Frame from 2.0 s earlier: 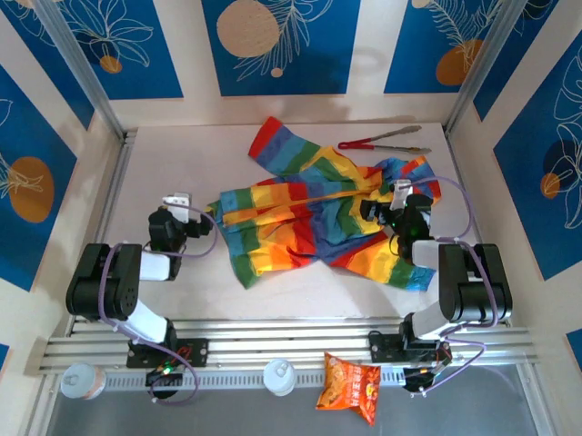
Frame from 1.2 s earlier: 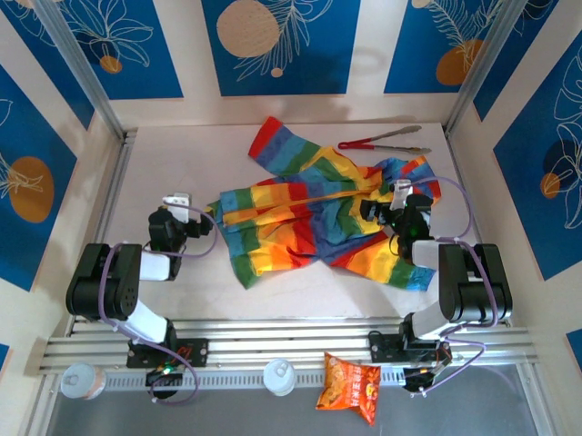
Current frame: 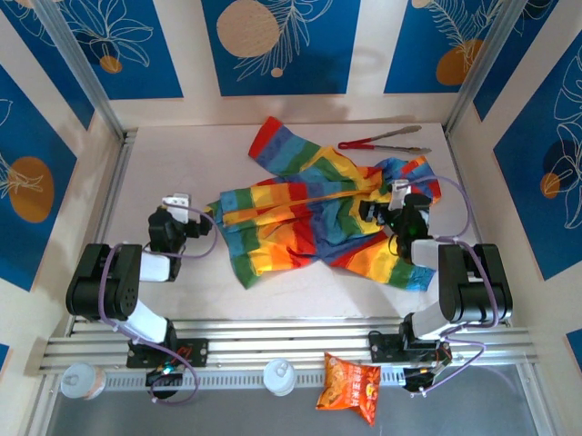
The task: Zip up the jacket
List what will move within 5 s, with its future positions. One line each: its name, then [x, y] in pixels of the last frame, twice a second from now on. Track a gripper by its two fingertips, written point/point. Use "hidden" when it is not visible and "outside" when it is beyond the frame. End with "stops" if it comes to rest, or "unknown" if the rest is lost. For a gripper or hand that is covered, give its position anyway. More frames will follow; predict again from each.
rainbow striped hooded jacket: [324, 212] [324, 212] [324, 212] [309, 217] [288, 219] [273, 209] [261, 201] [264, 201] [267, 201] [270, 202] [273, 204]
robot's left gripper: [175, 206]/[206, 209] [177, 191]/[199, 193] [248, 206]/[258, 207] [238, 229]/[252, 228] [205, 258]/[221, 255] [226, 261]/[240, 260] [253, 254]/[267, 254] [240, 244]/[242, 244] [245, 255]/[246, 255] [233, 238]/[240, 236] [210, 192]/[216, 189]
robot's right gripper: [365, 201]/[393, 199] [349, 200]/[379, 195] [362, 225]/[380, 231] [350, 239]/[358, 242] [282, 221]/[289, 222] [257, 200]/[262, 201] [296, 171]/[306, 173] [318, 205]/[321, 206] [342, 205]/[343, 205] [381, 207]/[381, 207] [381, 198]/[381, 199]

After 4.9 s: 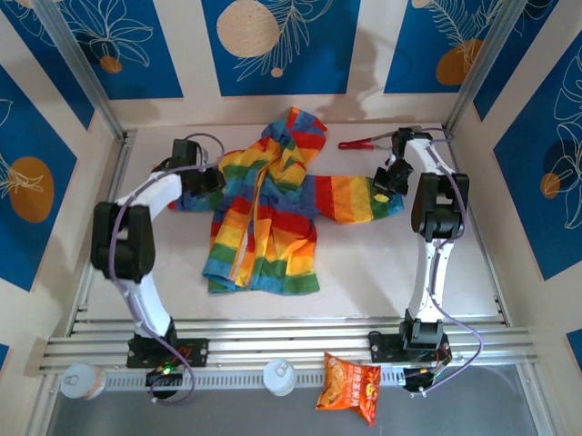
robot's left gripper: [216, 187]/[223, 184] [185, 199]/[190, 194] [168, 206]/[175, 200] [189, 229]/[202, 223] [212, 273]/[226, 268] [228, 265]/[229, 265] [244, 241]/[244, 241] [253, 241]/[253, 241] [253, 249]/[253, 248] [255, 241]/[255, 241] [251, 252]/[254, 249]
robot's right gripper: [379, 199]/[379, 200] [391, 196]/[391, 196] [390, 190]/[391, 190] [320, 186]/[321, 186] [293, 219]/[294, 219] [314, 217]/[316, 217] [304, 217]/[306, 217] [273, 233]/[280, 235] [262, 235]/[271, 241] [255, 240]/[262, 246] [260, 241]/[260, 241]

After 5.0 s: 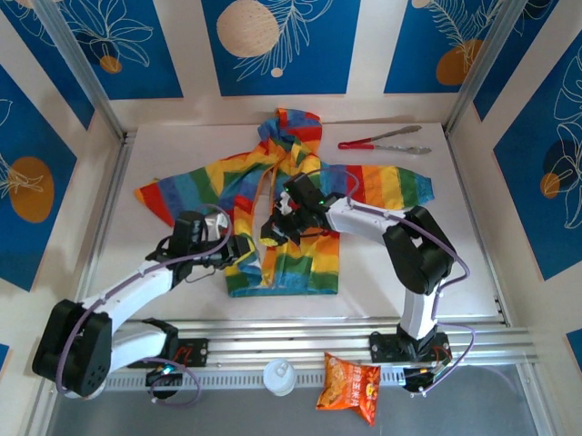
robot's left gripper: [251, 251]/[254, 249] [243, 257]/[249, 253] [218, 266]/[232, 259] [230, 269]/[230, 269] [237, 254]/[237, 254] [246, 248]/[247, 248] [249, 248]/[250, 248] [243, 250]/[250, 245] [241, 250]/[247, 243] [249, 249]/[253, 243] [255, 245]/[256, 242]
robot's right gripper: [260, 241]/[260, 241] [259, 242]/[261, 243] [245, 260]/[246, 260] [247, 263]/[247, 263] [261, 269]/[262, 269] [253, 233]/[261, 238] [249, 240]/[256, 245] [251, 234]/[251, 234] stops

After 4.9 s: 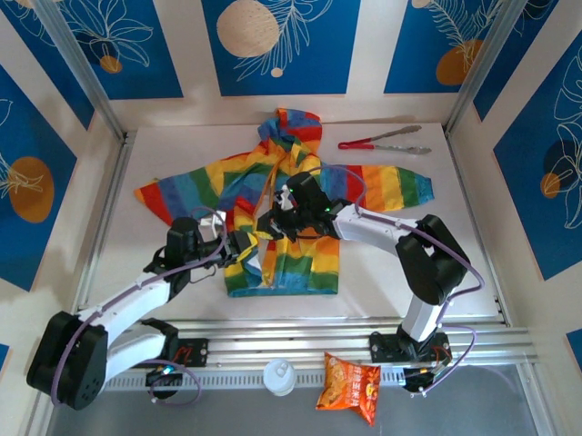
robot's left gripper: [254, 246]/[257, 241] [255, 245]/[255, 245] [245, 248]/[246, 248] [237, 255]/[238, 255] [238, 258]/[239, 258] [247, 260]/[248, 260] [249, 258]/[249, 257] [250, 257]/[250, 256] [264, 250]/[264, 250] [280, 256]/[280, 256] [282, 254]/[282, 254]
robot's right gripper: [254, 232]/[255, 232] [254, 233]/[255, 233] [272, 239]/[278, 243] [276, 260]/[283, 262] [288, 243]/[288, 243] [309, 220]/[309, 220] [278, 247]/[287, 249] [276, 249]/[283, 250] [297, 226]/[297, 226] [296, 242]/[303, 240] [311, 246]/[321, 246]

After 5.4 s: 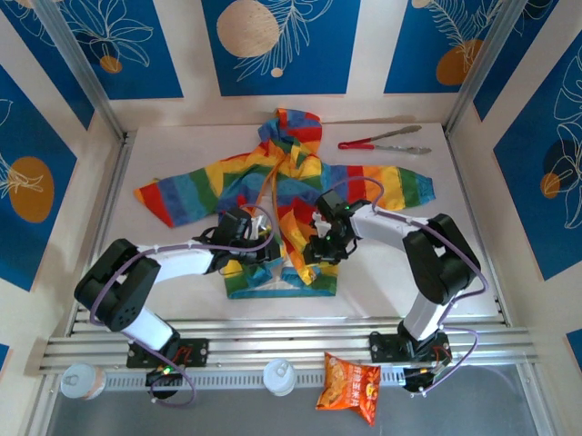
robot's left gripper: [283, 255]/[283, 255] [283, 248]/[283, 248] [284, 249]/[285, 249] [285, 250]/[286, 250] [285, 255]/[285, 254] [283, 259]/[284, 259] [283, 258]/[283, 258] [273, 239]/[273, 239] [278, 263]/[278, 262] [280, 260]/[280, 260] [270, 233]/[270, 233]
robot's right gripper: [308, 264]/[317, 265] [311, 262]/[322, 261] [307, 260]/[317, 260] [297, 265]/[305, 265] [286, 272]/[294, 272] [296, 275]/[304, 275] [293, 277]/[293, 277] [301, 250]/[301, 250] [296, 263]/[301, 263] [294, 265]/[294, 265] [297, 245]/[297, 245]

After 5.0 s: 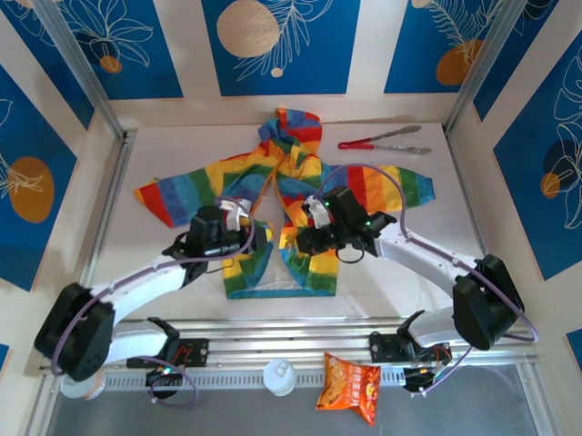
robot's left gripper: [270, 234]/[270, 234] [268, 229]/[268, 229] [272, 229]/[273, 230] [278, 233]/[278, 233] [278, 234]/[278, 235] [278, 234]/[278, 234] [278, 237]/[279, 237] [277, 240]/[277, 240] [280, 244]/[281, 244] [280, 247]/[280, 247] [261, 242]/[268, 251]
robot's right gripper: [297, 245]/[297, 245] [294, 241]/[295, 241] [295, 239]/[295, 239] [293, 240]/[293, 239] [291, 242]/[291, 242] [292, 243]/[292, 243] [291, 243]/[291, 243] [291, 242]/[291, 242] [292, 241]/[292, 241] [291, 245]/[291, 245] [285, 236]/[285, 236]

